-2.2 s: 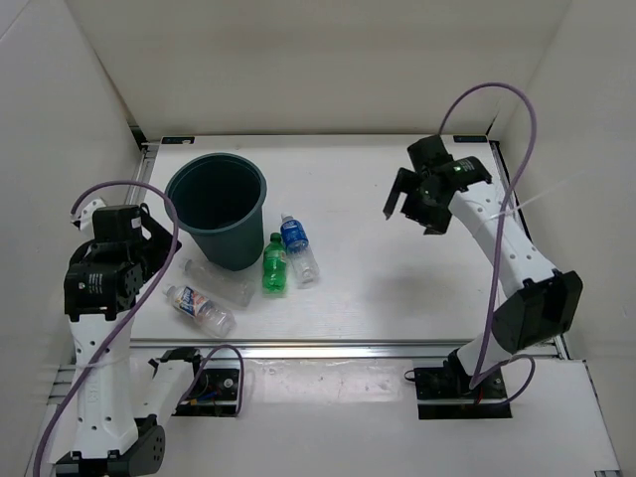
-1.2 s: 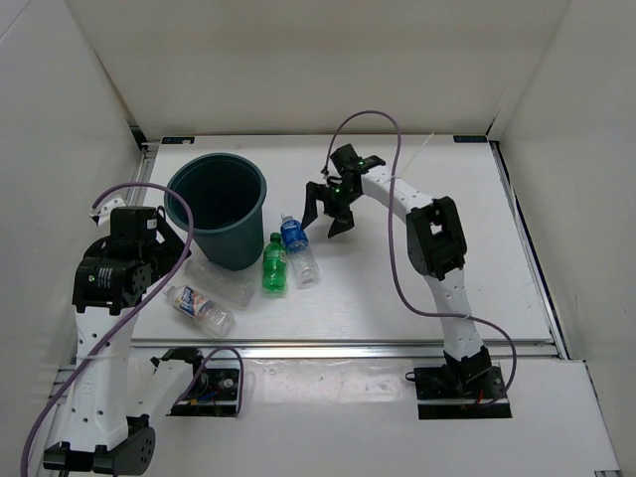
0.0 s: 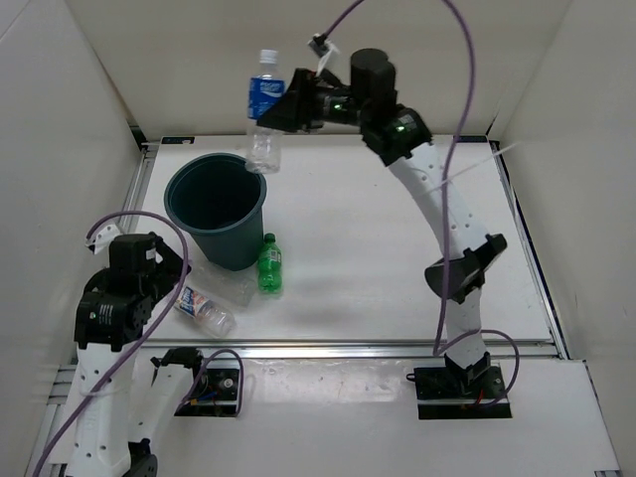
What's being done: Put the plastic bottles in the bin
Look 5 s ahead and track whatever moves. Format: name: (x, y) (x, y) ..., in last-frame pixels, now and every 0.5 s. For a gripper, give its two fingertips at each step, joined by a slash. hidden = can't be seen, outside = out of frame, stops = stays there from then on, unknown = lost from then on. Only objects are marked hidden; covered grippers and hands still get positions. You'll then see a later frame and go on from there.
clear bottle with blue label: (265, 113) (228, 179) (219, 227) (232, 231) (239, 218) (236, 217) (230, 222) (226, 226) stops
green plastic bottle: (269, 264) (269, 264) (269, 264) (269, 264) (268, 265) (265, 206) (262, 123) (227, 171) (219, 211) stops
clear bottle with white, blue and orange label: (200, 309) (200, 309) (200, 309) (200, 309) (200, 309) (201, 309) (202, 310) (202, 310) (202, 310) (202, 310) (182, 285)
robot's left gripper: (147, 291)/(178, 264) (140, 288)/(169, 259) (137, 304)/(161, 272) (145, 316)/(169, 284) (149, 313)/(173, 281) (151, 311)/(174, 278) (174, 323)/(193, 291) (184, 305)/(207, 277) (191, 316)/(211, 288) (192, 332)/(207, 301) (192, 324)/(202, 300)
robot's right gripper: (259, 120)/(272, 120) (233, 147)/(257, 150) (314, 175)/(333, 185) (283, 246)/(301, 256) (263, 252)/(279, 261) (288, 270)/(301, 277) (265, 112)/(278, 115) (230, 168)/(257, 171) (304, 158)/(331, 160) (322, 178)/(349, 181) (339, 188)/(365, 193)

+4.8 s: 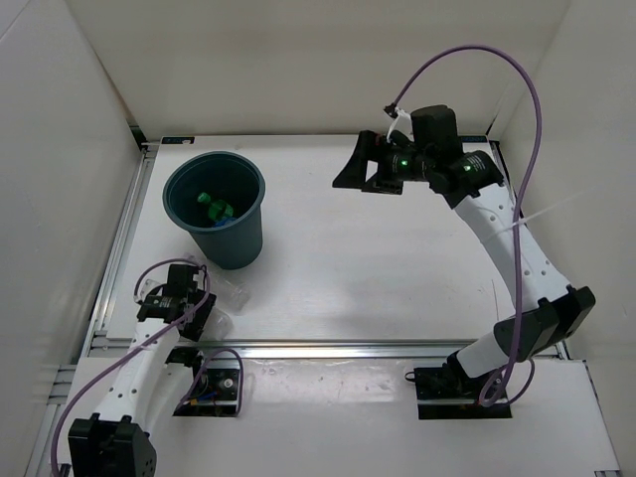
clear bottle with white, blue and orange label: (202, 310) (149, 245) (198, 195) (219, 182) stops
clear unlabelled bottle: (216, 282) (216, 282) (216, 282) (216, 282) (216, 282) (214, 280) (199, 273) hidden (124, 201) (161, 200) (192, 200)
robot's left gripper: (200, 328)/(211, 305) (155, 265)/(161, 236) (178, 192)/(200, 165) (167, 236)/(188, 211) (212, 302)/(231, 278) (214, 307)/(232, 282) (211, 301)/(226, 275) (209, 296)/(217, 278) (151, 226)/(162, 205) (180, 201)/(210, 181) (141, 249)/(170, 222)
robot's right gripper: (334, 183)/(361, 188) (339, 197)/(366, 202) (337, 206)/(364, 209) (341, 213)/(369, 217) (339, 217)/(367, 221) (341, 221)/(369, 223) (340, 220)/(368, 222) (340, 220)/(368, 223) (339, 222)/(367, 226) (341, 221)/(369, 226) (367, 205)/(397, 213)

